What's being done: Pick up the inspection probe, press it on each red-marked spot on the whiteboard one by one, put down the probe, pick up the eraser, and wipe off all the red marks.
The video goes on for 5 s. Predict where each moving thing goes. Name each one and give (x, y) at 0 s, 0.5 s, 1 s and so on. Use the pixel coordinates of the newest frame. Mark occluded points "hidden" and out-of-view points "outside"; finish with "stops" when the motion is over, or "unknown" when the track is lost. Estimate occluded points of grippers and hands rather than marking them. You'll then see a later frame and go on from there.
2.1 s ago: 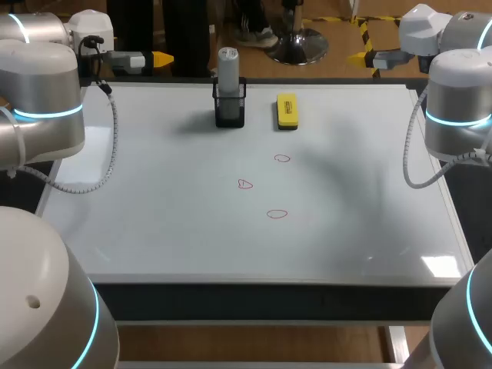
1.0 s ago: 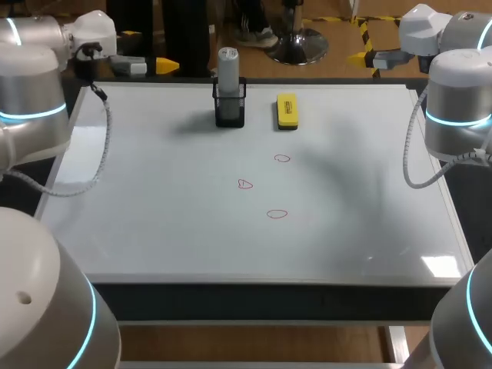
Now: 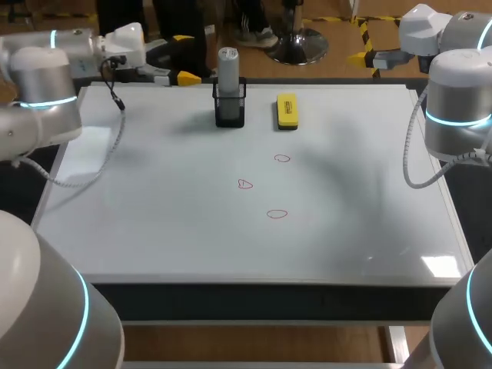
grey inspection probe: (228, 84) (228, 84) (228, 84) (228, 84) (228, 84) (228, 81) (227, 72) (226, 60) (220, 48) (197, 54) (174, 61)
robot's left gripper: (197, 57) (215, 59) (230, 63) (235, 64) (235, 65) (235, 61) (233, 49) (233, 35) (229, 19) (206, 17) (175, 31)

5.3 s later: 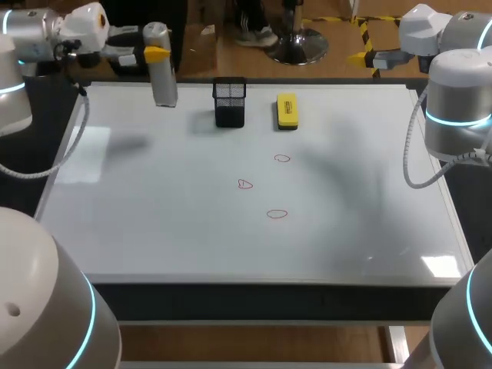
grey inspection probe: (161, 65) (158, 72) (156, 79) stops
robot's left gripper: (164, 41) (159, 57) stops
robot's right gripper: (373, 42) (373, 42) (373, 42) (359, 56) (344, 63) (335, 65) (333, 63) (320, 70) (310, 80) (304, 92) (298, 99)

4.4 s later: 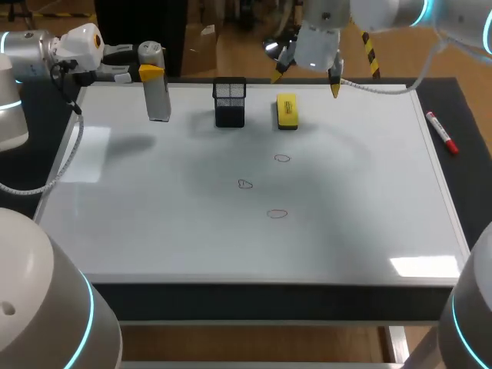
yellow whiteboard eraser: (288, 111) (288, 111) (288, 111) (288, 111) (288, 111) (290, 109) (293, 105) (319, 113) (344, 121) (367, 132) (370, 134)
robot's right gripper: (305, 90) (298, 98) (297, 100) (294, 105) (292, 108) (290, 110) (294, 105) (318, 106) (345, 120) (371, 133) (378, 136)

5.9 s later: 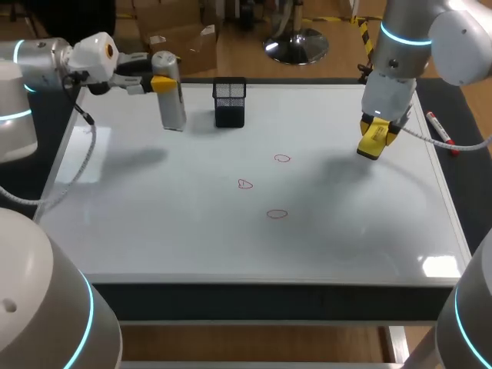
grey inspection probe: (169, 91) (201, 116) (222, 136) (231, 144) (238, 149) (243, 151) (242, 152) (243, 151) (237, 149) (211, 152) (175, 164)
robot's left gripper: (172, 68) (206, 94) (228, 114) (239, 123) (245, 128) (249, 129) (250, 130) (250, 130) (248, 125) (216, 128) (179, 141)

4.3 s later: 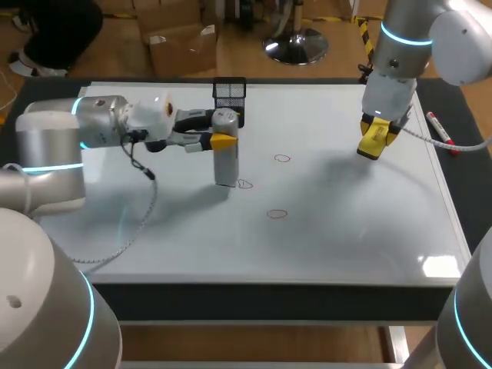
grey inspection probe: (226, 148) (189, 158) (157, 172) (141, 180) stops
yellow whiteboard eraser: (375, 138) (375, 138) (375, 138) (375, 138) (369, 139) (321, 145) (273, 154) (235, 162) (229, 168) (229, 174) (236, 177)
robot's left gripper: (232, 125) (194, 135) (159, 150) (141, 156) stops
robot's right gripper: (378, 137) (378, 137) (378, 137) (378, 137) (377, 136) (323, 143) (275, 152) (237, 160) (231, 165) (230, 172) (238, 176)

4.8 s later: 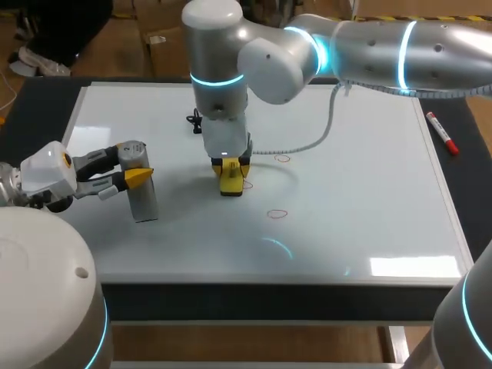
grey inspection probe: (138, 181) (138, 181) (138, 181) (138, 181) (138, 181) (138, 181) (138, 181) (138, 181) (140, 181) (157, 175) (196, 161)
yellow whiteboard eraser: (231, 176) (244, 179) (260, 180) (289, 166) (319, 153) (365, 157) (388, 165) (396, 169) stops
robot's left gripper: (140, 157) (140, 157) (140, 157) (140, 157) (140, 157) (140, 157) (140, 157) (140, 157) (140, 157) (157, 151) (199, 138)
robot's right gripper: (233, 174) (246, 178) (257, 180) (274, 162) (318, 149) (371, 155) (396, 167) stops

